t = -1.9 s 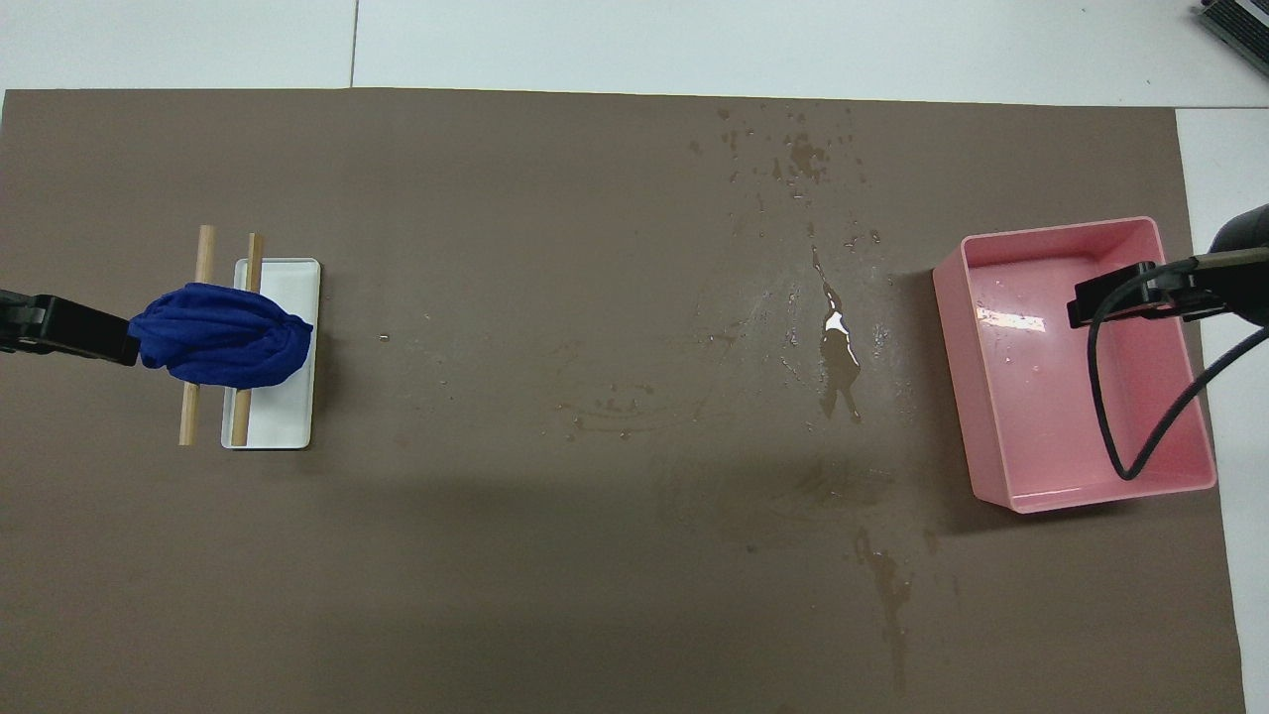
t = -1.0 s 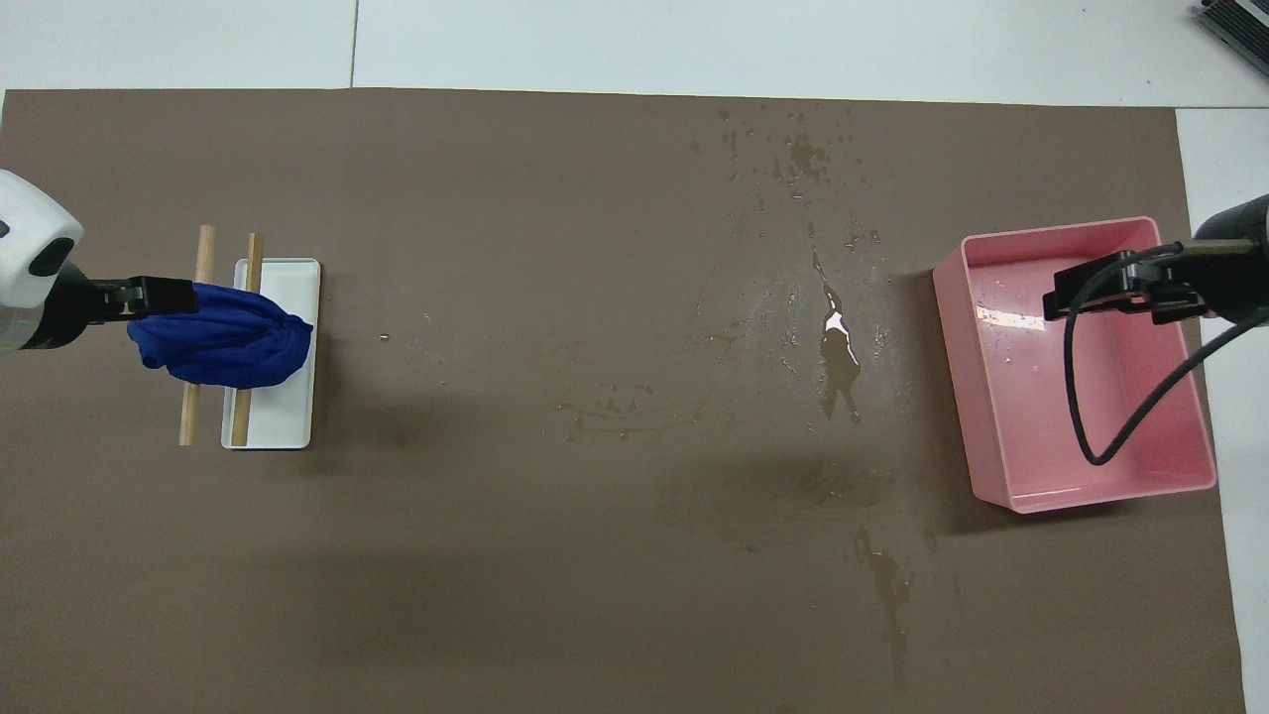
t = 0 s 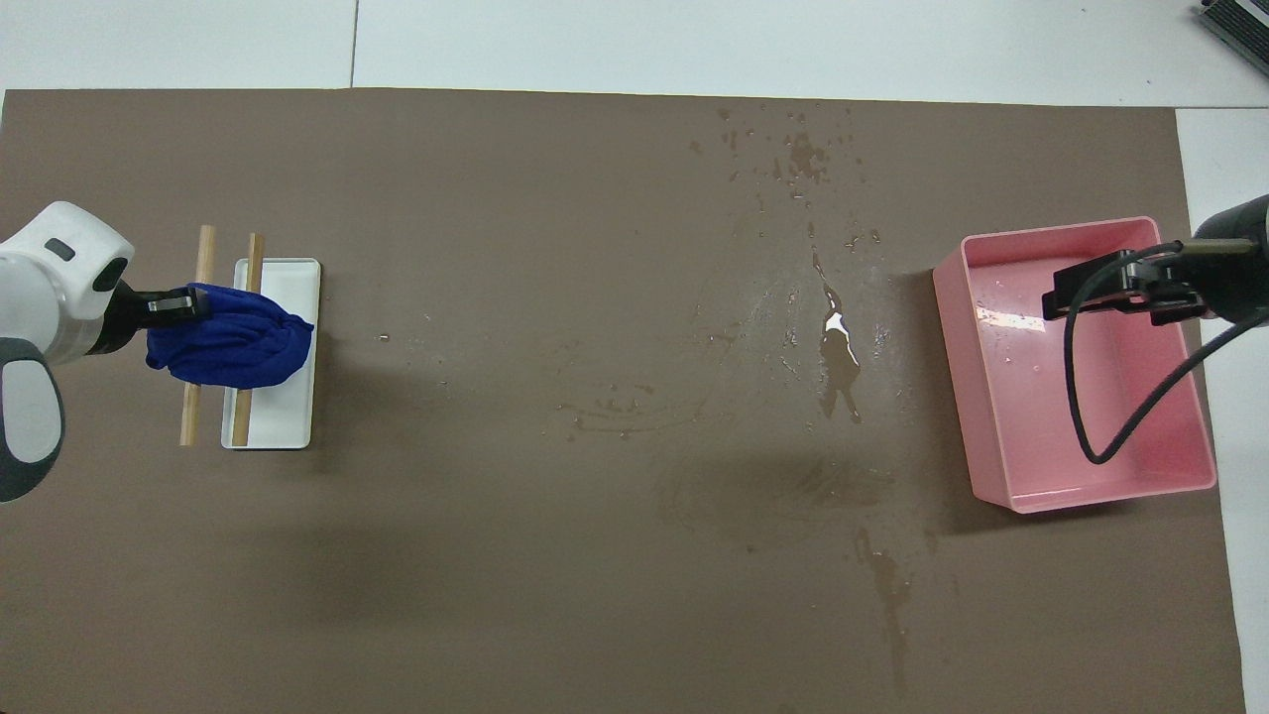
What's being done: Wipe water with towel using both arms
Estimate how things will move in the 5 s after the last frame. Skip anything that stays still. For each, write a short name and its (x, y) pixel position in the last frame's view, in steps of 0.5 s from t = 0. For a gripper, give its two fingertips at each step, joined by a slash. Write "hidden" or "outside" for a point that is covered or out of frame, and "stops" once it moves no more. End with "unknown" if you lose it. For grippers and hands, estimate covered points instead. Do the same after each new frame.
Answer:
blue towel: (228, 335) (226, 337) (278, 308) (389, 284) (507, 300) (625, 317) (647, 339) (647, 342) (642, 342) (643, 359) (683, 393)
robot's left gripper: (199, 306)/(157, 313) (179, 307)/(164, 310) (211, 258)/(204, 270) (333, 245)/(332, 263) (504, 270)/(504, 289) (598, 278)/(598, 295) (629, 305)/(629, 322) (629, 304)/(629, 322) (626, 301)/(626, 319) (615, 283)/(615, 333) (487, 238)/(448, 333)
robot's right gripper: (1151, 313)/(1049, 308) (1148, 314)/(1047, 308) (1031, 327)/(946, 282) (817, 308)/(779, 210) (693, 335)/(667, 234) (649, 361)/(623, 264) (644, 360)/(625, 262) (625, 365)/(613, 276) (609, 332)/(606, 313) (605, 336)/(604, 327) (702, 417)/(696, 412)

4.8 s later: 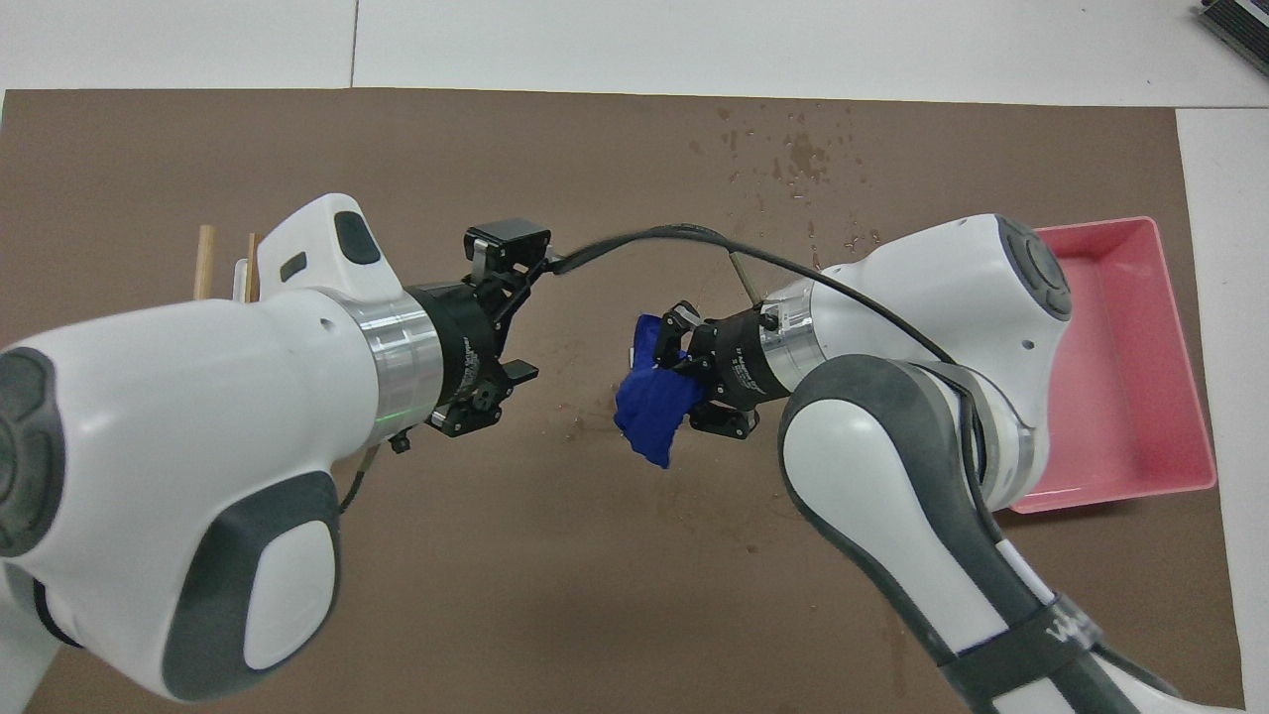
blue towel: (652, 395) (743, 389) (812, 387) (809, 385) (798, 345) (780, 307) (785, 289) (891, 250) (1024, 260) (1133, 287) (1113, 322)
robot's left gripper: (555, 260)/(529, 358) (353, 237)/(278, 297) (230, 311)/(110, 314) (192, 351)/(73, 335) (165, 349)/(46, 335) (176, 348)/(64, 338) (186, 354)/(76, 344) stops
robot's right gripper: (647, 391)/(642, 384) (824, 441)/(816, 440) (916, 413)/(909, 414) (870, 398)/(863, 399) (842, 327)/(836, 329) (821, 269)/(815, 271) (844, 227)/(838, 230) (941, 222)/(934, 225) (1105, 254)/(1095, 260) (1249, 277)/(1240, 283) (1217, 300)/(1199, 312)

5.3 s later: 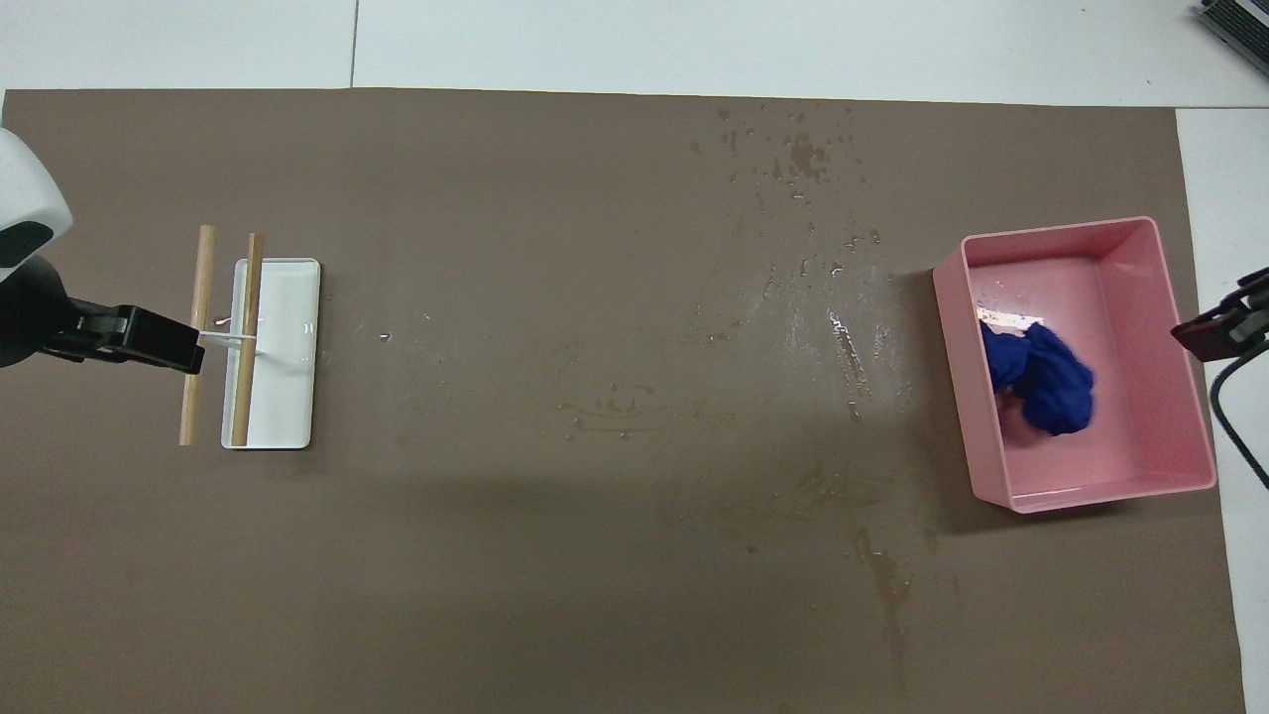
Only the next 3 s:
robot's right gripper: (1247, 291)/(1187, 335) (1251, 274)/(1158, 334) (1130, 291)/(1016, 328) (1170, 313)/(1059, 328) (1166, 326)/(1056, 339) (1180, 325)/(1069, 335) (1185, 323)/(1075, 330)

